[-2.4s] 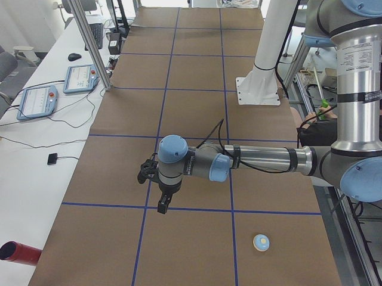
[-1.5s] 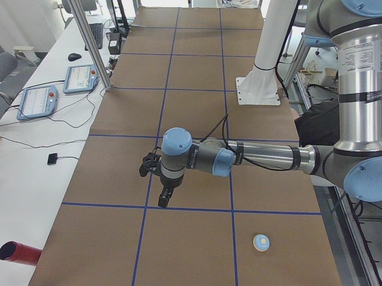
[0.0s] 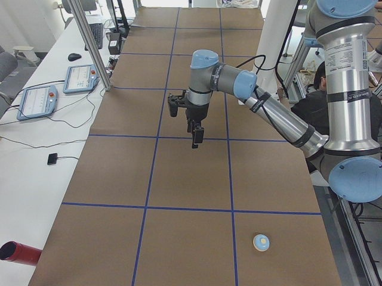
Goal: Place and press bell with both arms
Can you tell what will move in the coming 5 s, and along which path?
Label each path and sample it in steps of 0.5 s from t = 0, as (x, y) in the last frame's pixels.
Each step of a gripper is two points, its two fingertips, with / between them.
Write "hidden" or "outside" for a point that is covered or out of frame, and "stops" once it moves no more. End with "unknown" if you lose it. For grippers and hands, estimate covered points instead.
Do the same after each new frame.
robot's left gripper: (194, 148)/(190, 133) (207, 150)/(195, 141) (224, 171)/(206, 165) (241, 188)/(220, 186) (248, 205)/(226, 204) (254, 216)/(233, 215) (261, 223)/(240, 223) (265, 228)/(244, 228) (269, 233)/(248, 233) (270, 239)/(249, 239) (270, 243)/(249, 243)

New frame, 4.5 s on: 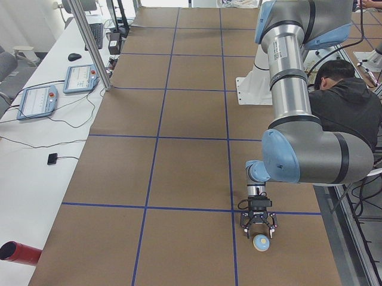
small blue bell: (261, 242) (261, 242) (261, 243) (262, 246) (265, 233) (265, 218) (239, 193) (213, 168) (193, 144) (178, 122) (164, 101)
robot's left gripper: (270, 238)/(249, 238) (270, 243)/(249, 242) (269, 245)/(252, 244) (269, 249)/(254, 248) (273, 247)/(257, 247) (277, 221)/(260, 221) (270, 203)/(254, 203) (226, 170)/(214, 169) (190, 145)/(180, 143) (166, 118)/(162, 113) (156, 101)/(156, 95)

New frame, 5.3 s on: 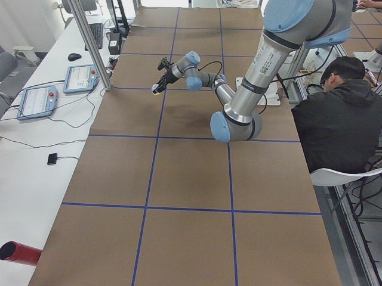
small blue bell: (156, 89) (159, 86) (162, 83) (163, 81) (162, 83) (163, 84) (164, 85) stops
robot's left gripper: (154, 92)/(156, 86) (155, 83)/(158, 78) (159, 82)/(163, 77) (160, 83)/(164, 79) (159, 86)/(163, 81) (159, 87)/(163, 82) (156, 86)/(162, 79) (144, 89)/(150, 82) (128, 102)/(136, 94) (116, 122)/(127, 113) (113, 138)/(126, 128)
robot's right gripper: (189, 2)/outside (188, 1)/outside (188, 1)/outside (187, 1)/outside (187, 1)/outside (187, 1)/outside (186, 1)/outside (184, 0)/outside (172, 11)/(173, 6) (163, 30)/(166, 25) (166, 51)/(166, 50)

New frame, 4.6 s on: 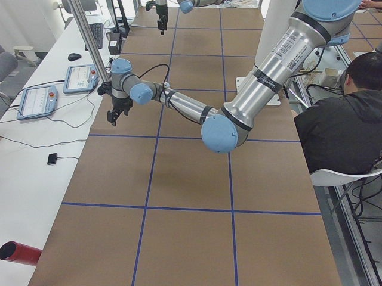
robot's left gripper: (115, 125)/(126, 116) (113, 141)/(126, 132) (123, 160)/(136, 149) (129, 163)/(142, 152) (129, 163)/(142, 152) (129, 163)/(142, 152) (129, 164)/(142, 152) (129, 164)/(142, 152) (129, 165)/(142, 154) (130, 181)/(141, 167) (132, 202)/(144, 185)
robot's right gripper: (162, 34)/(165, 29) (166, 54)/(166, 54) (163, 70)/(163, 70) (163, 78)/(163, 78) (164, 80)/(164, 80) (164, 82)/(164, 82) (165, 82)/(165, 82) (163, 80)/(163, 80) (165, 65)/(166, 63) (173, 36)/(174, 31) (179, 13)/(177, 8)

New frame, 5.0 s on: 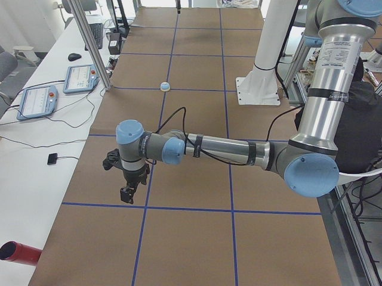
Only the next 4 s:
robot's left gripper: (132, 202)/(144, 185) (142, 210)/(150, 191) (152, 219)/(158, 198) (172, 210)/(177, 189) (176, 200)/(180, 179) (174, 204)/(178, 183) stops
robot's right gripper: (179, 13)/(177, 8) (185, 6)/(183, 1) (188, 5)/(186, 0) (188, 5)/(187, 0) stops

